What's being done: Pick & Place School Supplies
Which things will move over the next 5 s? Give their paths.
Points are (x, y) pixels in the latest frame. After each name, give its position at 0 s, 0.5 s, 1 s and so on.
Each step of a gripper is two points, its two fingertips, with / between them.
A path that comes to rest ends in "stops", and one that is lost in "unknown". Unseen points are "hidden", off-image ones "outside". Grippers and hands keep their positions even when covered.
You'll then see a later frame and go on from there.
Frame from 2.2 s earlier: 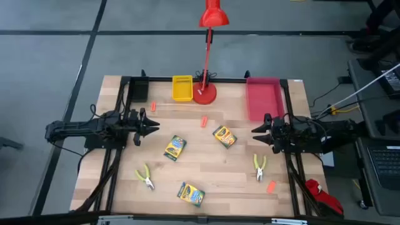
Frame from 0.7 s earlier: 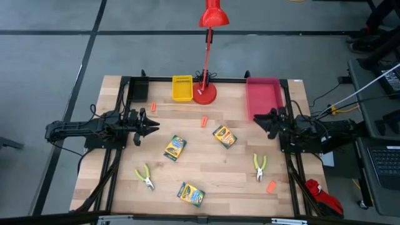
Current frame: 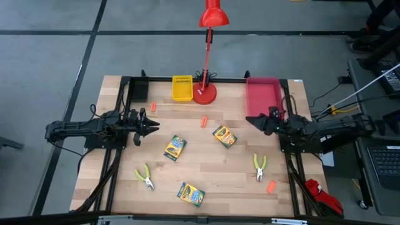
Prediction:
robot's left gripper: (160, 125)/(160, 129) (160, 119)/(159, 123) (147, 104)/(145, 106) (149, 107)/(148, 109) (173, 116)/(174, 118) (175, 119)/(177, 122) (171, 140)/(173, 143) (176, 146)/(179, 149) (181, 142)/(184, 144) (180, 151)/(183, 152) (169, 163)/(171, 165)
robot's right gripper: (247, 119)/(245, 117) (256, 89)/(255, 89) (257, 84)/(255, 81) (247, 93)/(247, 89) (243, 105)/(244, 102) (243, 111)/(244, 108) (246, 127)/(249, 125) (236, 141)/(240, 137) (230, 148)/(234, 145) (227, 147)/(231, 144) (224, 147)/(228, 145)

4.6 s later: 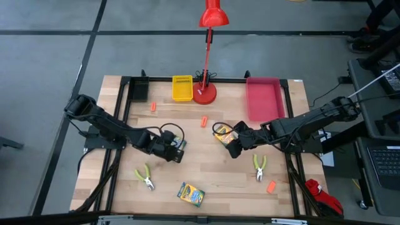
robot's left gripper: (175, 153)/(178, 154) (167, 163)/(170, 166) (161, 159)/(162, 163) (167, 155)/(168, 159) (177, 147)/(176, 150) (176, 136)/(175, 140) (182, 134)/(180, 137) (182, 135)/(181, 138) (182, 136)/(180, 139) (185, 134)/(183, 137) (182, 132)/(181, 135)
robot's right gripper: (226, 148)/(230, 145) (224, 147)/(228, 144) (224, 147)/(228, 144) (222, 146)/(227, 144) (221, 144)/(225, 141) (220, 142)/(224, 139) (220, 143)/(224, 141) stops

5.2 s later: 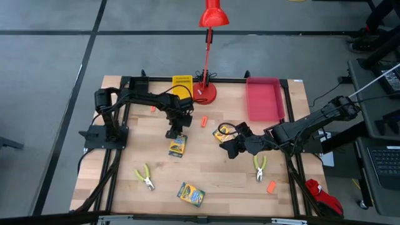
yellow and green crayon box: (178, 146) (178, 144) (181, 139) (184, 139) (186, 141) (186, 142) (186, 144) (187, 137) (188, 138) (189, 141) (189, 141)
robot's left gripper: (182, 132)/(180, 135) (182, 133)/(182, 133) (186, 129)/(186, 131) (188, 122)/(187, 124) (185, 127)/(184, 129) (188, 129)/(188, 131) (188, 131)/(188, 133) (189, 127)/(188, 129) (190, 119)/(189, 121) (187, 127)/(187, 129) (187, 123)/(187, 125)

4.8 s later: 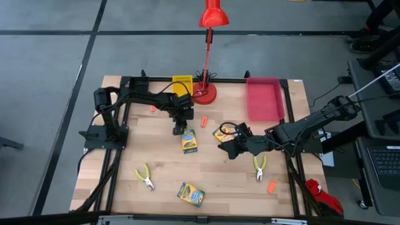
yellow and green crayon box: (189, 141) (189, 142) (189, 142) (189, 142) (189, 142) (189, 142) (189, 141) (190, 134) (191, 131) (190, 135) (189, 144)
yellow plastic basket: (182, 88) (182, 88) (182, 88) (182, 88) (182, 88) (182, 88) (182, 88) (182, 88) (182, 82) (182, 77) (182, 82)
robot's left gripper: (187, 126)/(186, 128) (185, 127)/(185, 130) (184, 124)/(184, 126) (186, 123)/(186, 127) (187, 126)/(187, 131) (188, 126)/(188, 131) (186, 127)/(186, 132) (187, 119)/(188, 124) (184, 119)/(185, 124) (185, 125)/(185, 127) (186, 134)/(186, 134)

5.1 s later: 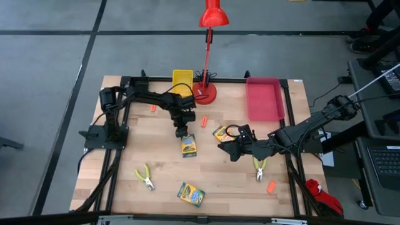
yellow plastic basket: (182, 83) (182, 83) (182, 83) (182, 83) (182, 83) (182, 84) (182, 88) stops
robot's left gripper: (186, 135)/(186, 136) (190, 135)/(190, 136) (182, 90)/(183, 92) (182, 86)/(183, 87) (184, 87)/(185, 88) (181, 91)/(182, 92) (181, 96)/(182, 97) (182, 97)/(183, 98) (177, 103)/(178, 104) (176, 107)/(176, 109) (172, 102)/(173, 103)
robot's right gripper: (218, 146)/(221, 144) (218, 147)/(221, 144) (219, 146)/(222, 144) (219, 147)/(222, 145) (219, 147)/(222, 145) (219, 147)/(222, 145) (221, 150)/(224, 147) (224, 152)/(226, 150) stops

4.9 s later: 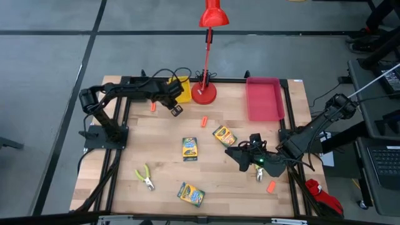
robot's left gripper: (173, 103)/(174, 104) (171, 101)/(172, 102) (173, 128)/(173, 129) (176, 144)/(177, 145) (175, 147)/(177, 147) (178, 141)/(180, 142) (183, 138)/(183, 138) (184, 140)/(184, 140) (183, 139)/(184, 139) (183, 139)/(183, 140) (181, 137)/(182, 137)
robot's right gripper: (225, 151)/(228, 149) (225, 151)/(228, 149) (225, 151)/(228, 148) (224, 157)/(227, 156) (215, 153)/(220, 152) (204, 156)/(208, 154) (204, 160)/(208, 158) (200, 163)/(204, 162) (195, 166)/(199, 165) (197, 162)/(201, 162) (197, 168)/(201, 166)

